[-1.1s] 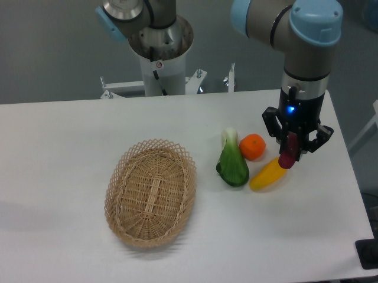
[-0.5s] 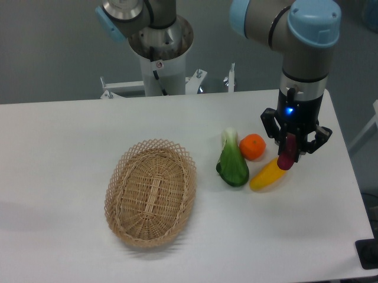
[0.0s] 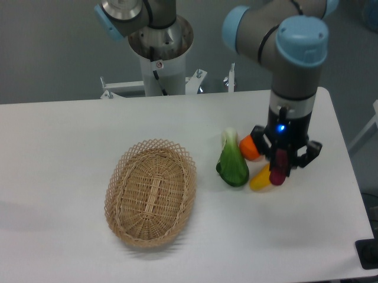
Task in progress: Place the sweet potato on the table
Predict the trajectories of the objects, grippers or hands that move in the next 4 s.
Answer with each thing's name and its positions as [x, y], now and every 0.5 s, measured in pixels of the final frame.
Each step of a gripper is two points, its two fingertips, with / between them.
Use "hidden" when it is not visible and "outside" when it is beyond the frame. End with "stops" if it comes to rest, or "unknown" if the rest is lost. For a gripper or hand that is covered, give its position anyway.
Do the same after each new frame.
purple sweet potato: [279, 167] [258, 208] [247, 213] [239, 213] [232, 209] stops
gripper: [287, 169]/[274, 164] [264, 213]/[250, 211] [258, 221]/[246, 219] [246, 216]/[235, 214] [241, 214]/[229, 211] [240, 214]/[226, 210] [254, 216]/[222, 208] [283, 223]/[244, 218] [318, 188]/[276, 180]

